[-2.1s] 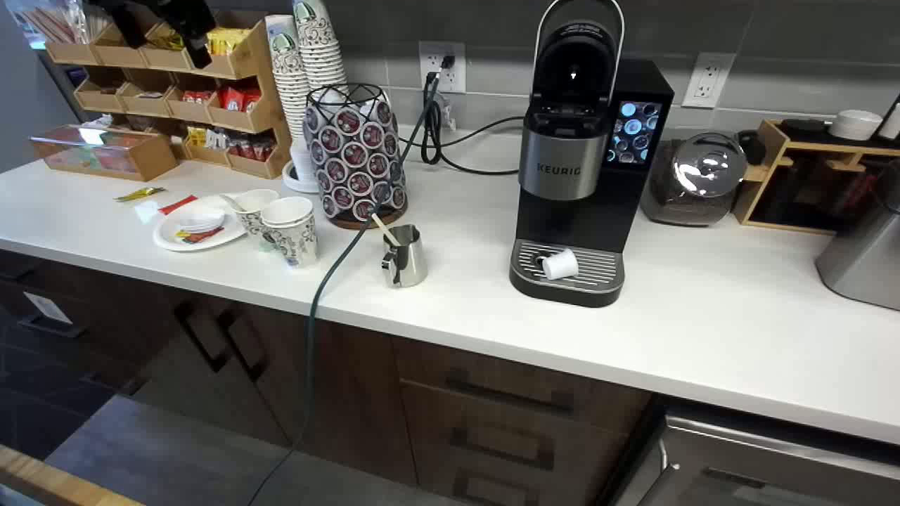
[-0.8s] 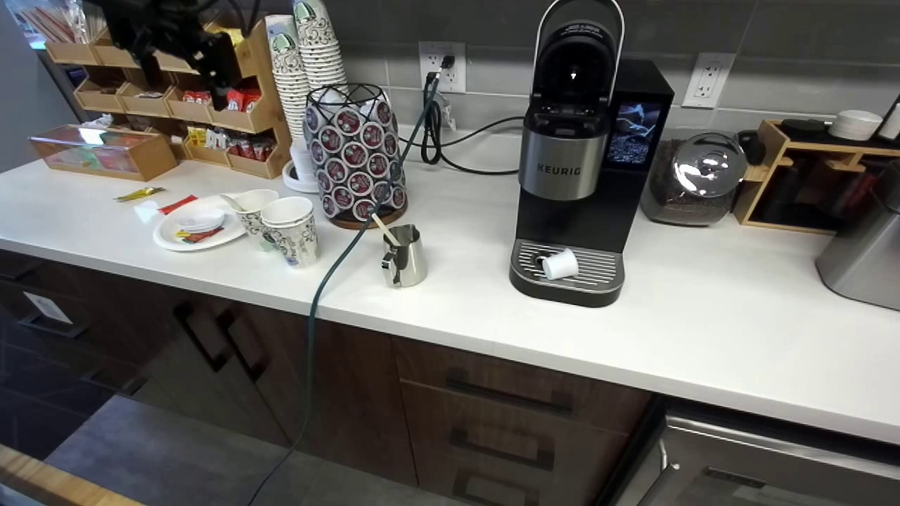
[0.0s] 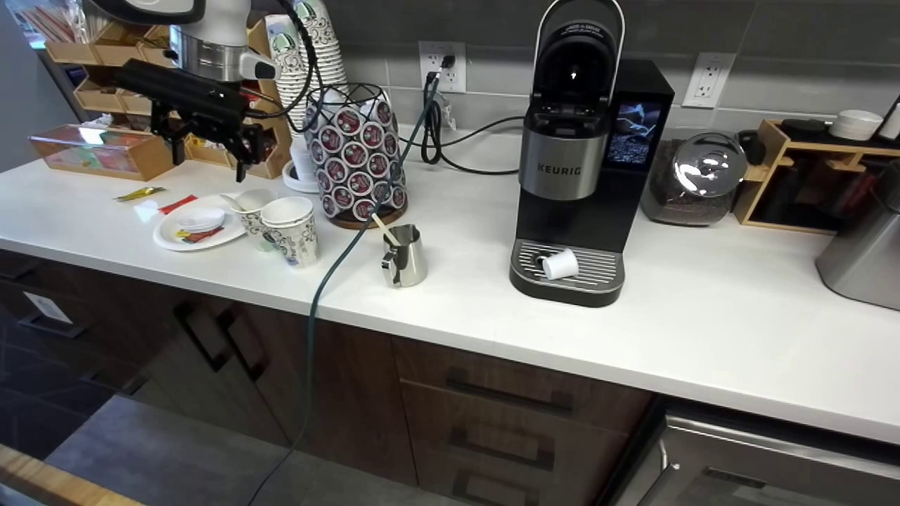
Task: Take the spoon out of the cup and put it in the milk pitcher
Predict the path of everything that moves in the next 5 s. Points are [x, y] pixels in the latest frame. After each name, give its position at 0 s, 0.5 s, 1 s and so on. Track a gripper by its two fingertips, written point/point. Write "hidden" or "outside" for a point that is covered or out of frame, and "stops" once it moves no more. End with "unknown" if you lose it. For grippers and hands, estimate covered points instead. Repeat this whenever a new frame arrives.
gripper: [239, 181]/[182, 165] [215, 195]/[150, 192] [231, 167]/[179, 182] [236, 186]/[186, 202] [240, 205]/[215, 213] [236, 201]/[230, 203] [226, 198]/[219, 200] [236, 194]/[230, 196] [247, 202]/[233, 207] [234, 200]/[228, 201] [237, 190]/[231, 192]

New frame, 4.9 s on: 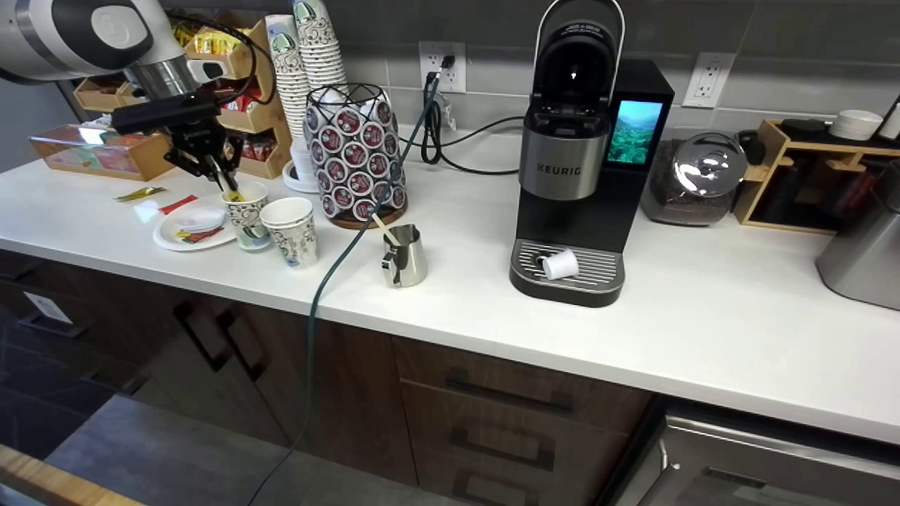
white plastic spoon: [239, 209] [250, 217] [251, 216] [251, 215] [251, 214] [248, 214] [245, 215] [234, 210] [216, 198] [225, 194] [235, 182]
patterned paper cup: [249, 216] [261, 226] [262, 224] [263, 222] [263, 221] [260, 222] [257, 223] [242, 226] [215, 231] [219, 233] [223, 235]
gripper: [235, 190]/[229, 191] [248, 200]/[237, 203] [241, 200]/[235, 202] [241, 194]/[236, 196] [254, 194]/[231, 201] [251, 183]/[207, 194] [246, 192]/[222, 197] [234, 192]/[231, 193] [232, 173]/[229, 173] [236, 173]/[234, 173] [247, 163]/[245, 163]

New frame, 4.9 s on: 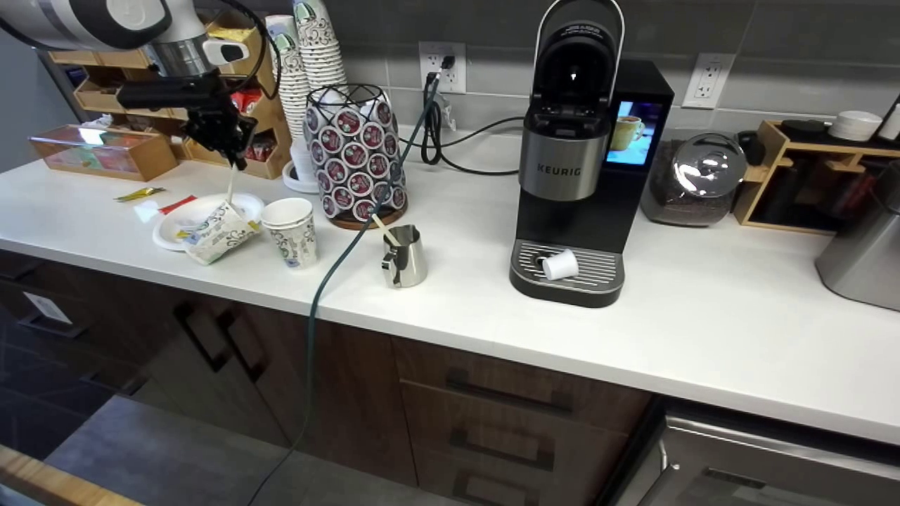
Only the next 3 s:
white plastic spoon: [231, 190] [246, 159] [259, 139] [292, 159] [348, 182] [390, 206] [404, 235]
gripper: [243, 168]/[241, 168] [257, 130]/[255, 130] [265, 106]/[262, 106] [298, 128]/[296, 127] [367, 147]/[366, 147] [397, 169]/[396, 168] [405, 189]/[399, 186]

